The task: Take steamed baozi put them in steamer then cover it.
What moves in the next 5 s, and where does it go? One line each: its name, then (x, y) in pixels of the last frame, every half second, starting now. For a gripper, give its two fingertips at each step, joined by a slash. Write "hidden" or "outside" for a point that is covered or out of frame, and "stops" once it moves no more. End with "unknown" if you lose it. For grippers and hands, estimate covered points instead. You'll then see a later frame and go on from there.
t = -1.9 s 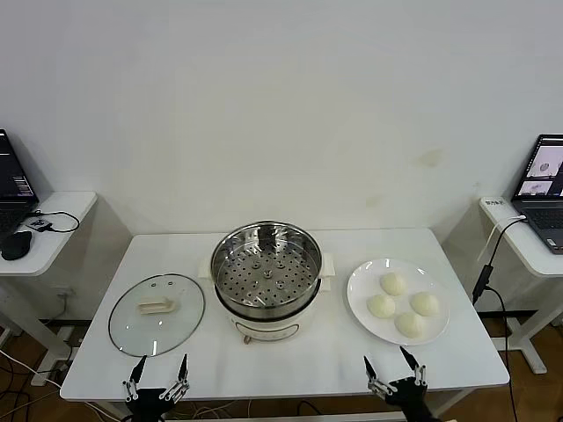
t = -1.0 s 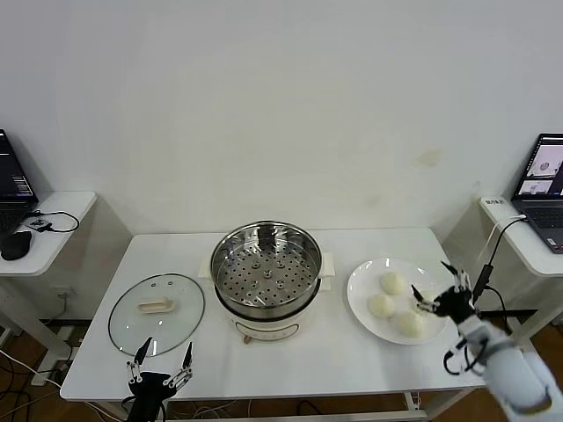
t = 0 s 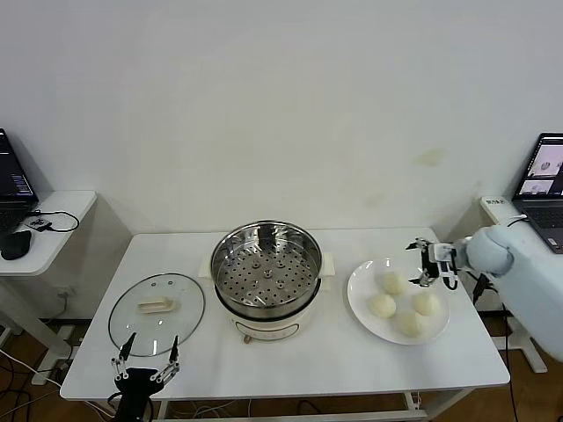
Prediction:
white steamed baozi: (393, 283) (393, 283) (393, 283) (394, 282) (395, 271) (374, 231) (316, 216) (271, 227) (266, 239) (262, 248) (262, 248)
robot's left gripper: (134, 333)/(175, 336) (128, 333)/(169, 336) (124, 332)/(166, 335) (126, 331)/(167, 335) (127, 330)/(169, 334) (125, 327)/(166, 331) (119, 329)/(161, 331) (119, 327)/(160, 327) stops
robot's right gripper: (406, 254)/(408, 284) (396, 265)/(402, 293) (391, 269)/(397, 295) (392, 274)/(397, 295) (392, 263)/(398, 285) (369, 212)/(375, 235) (291, 202)/(302, 226) (257, 230)/(276, 248) (254, 244)/(276, 256) (253, 241)/(279, 253) (265, 219)/(290, 239)

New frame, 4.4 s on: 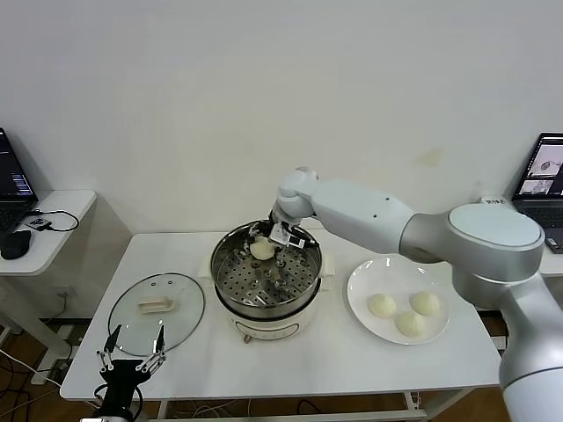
white steamed baozi: (382, 306) (382, 306) (382, 306) (382, 306) (382, 306) (382, 306) (382, 306) (381, 305) (382, 289) (344, 251) (291, 235)
robot's left gripper: (119, 325)/(160, 326) (117, 325)/(159, 325) (114, 323)/(156, 324) (114, 322)/(156, 323) (109, 325)/(151, 326) (111, 325)/(153, 326) (110, 325)/(152, 326) (108, 325)/(151, 325) (108, 322)/(150, 323) stops
robot's right gripper: (253, 243)/(277, 254) (258, 226)/(285, 243) (323, 211)/(341, 240) (376, 251)/(388, 282) (385, 281)/(395, 312) (381, 294)/(389, 324) (379, 293)/(386, 321) (379, 295)/(384, 318) (381, 282)/(385, 303) (352, 226)/(355, 249) (278, 227)/(279, 251)

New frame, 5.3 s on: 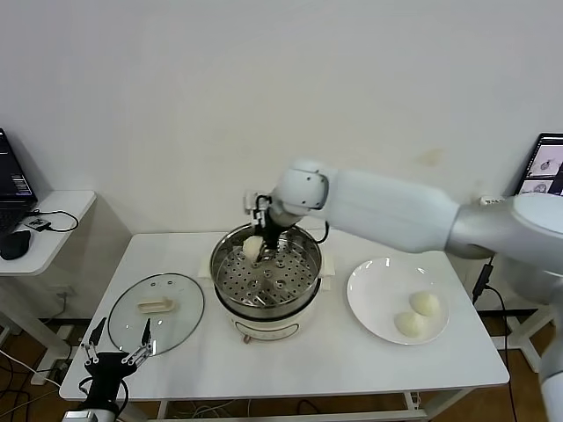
white steamed baozi: (255, 249) (247, 259) (240, 269) (237, 273) stops
white steamed baozi: (410, 324) (410, 324) (410, 324) (410, 324) (410, 324) (410, 324) (410, 324) (410, 324) (410, 324) (409, 322) (403, 279)
robot's left gripper: (103, 318)/(146, 319) (102, 319)/(146, 320) (103, 319)/(146, 320) (106, 317)/(149, 319) (112, 318)/(154, 321) (115, 321)/(156, 324) (114, 323)/(155, 325) (113, 322)/(155, 324) stops
robot's right gripper: (254, 242)/(255, 266) (239, 258)/(240, 282) (241, 253)/(241, 283) (286, 224)/(292, 256) (376, 248)/(389, 280) (411, 292)/(424, 323) (414, 314)/(427, 346) (410, 312)/(420, 342) (410, 315)/(417, 339) (410, 313)/(416, 334) (401, 266)/(406, 287)

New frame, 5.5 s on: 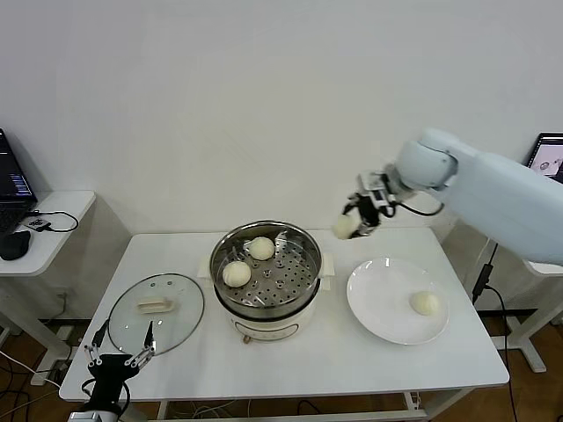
white steamed baozi: (346, 227) (284, 253) (270, 273) (267, 290) stops
robot's right gripper: (338, 217)/(345, 239) (273, 245)/(285, 265) (259, 273)/(278, 289) (257, 288)/(279, 302) (257, 272)/(287, 293) (310, 234)/(330, 262) (389, 245)/(400, 276) (413, 274)/(421, 304) (420, 284)/(427, 313) (425, 289)/(431, 315) (426, 294)/(431, 313)

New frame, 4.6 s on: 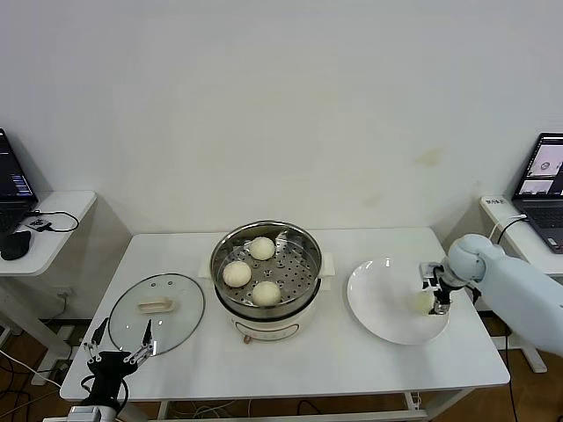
white steamed baozi: (425, 303) (421, 290) (417, 277) (379, 241) (317, 229) (290, 247) (289, 263) stops
robot's left gripper: (105, 318)/(148, 320) (106, 319)/(148, 320) (106, 317)/(148, 319) (111, 313)/(153, 316) (107, 314)/(149, 316) (106, 314)/(148, 316) (106, 315)/(148, 316) (106, 315)/(148, 317) (108, 313)/(150, 315) (108, 316)/(149, 318) (114, 301)/(146, 317)
robot's right gripper: (426, 291)/(431, 316) (427, 293)/(431, 312) (427, 283)/(431, 300) (383, 227)/(387, 246) (314, 213)/(317, 233) (286, 244)/(287, 264) (292, 256)/(293, 275) (294, 244)/(293, 274) (295, 223)/(285, 253) (325, 208)/(299, 233) (431, 243)/(392, 251)

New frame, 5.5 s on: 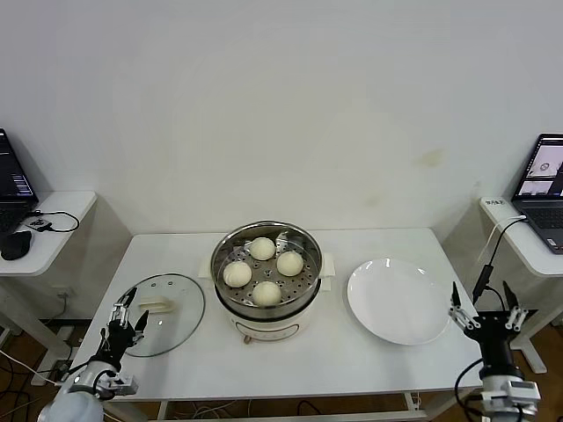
glass lid with cream handle: (157, 315) (157, 315) (157, 315) (157, 315) (157, 315) (154, 301) (150, 283) (147, 265) (190, 258) (233, 256) (261, 256)
robot's left gripper: (134, 289)/(148, 311) (141, 283)/(149, 305) (145, 279)/(152, 301) (143, 274)/(151, 295) (150, 281)/(153, 291) (147, 285)/(148, 287) (119, 267)/(121, 269) (119, 231)/(121, 233) (181, 222)/(183, 224) (229, 221)/(230, 223) (259, 221)/(259, 224)
robot's right gripper: (506, 282)/(458, 281) (525, 303)/(475, 299) (531, 312)/(480, 307) (526, 315)/(476, 310) (525, 317)/(475, 313) (520, 316)/(470, 312) (512, 314)/(464, 311) (501, 315)/(454, 314) (480, 320)/(435, 320) (465, 322)/(422, 322) (460, 325)/(418, 326)

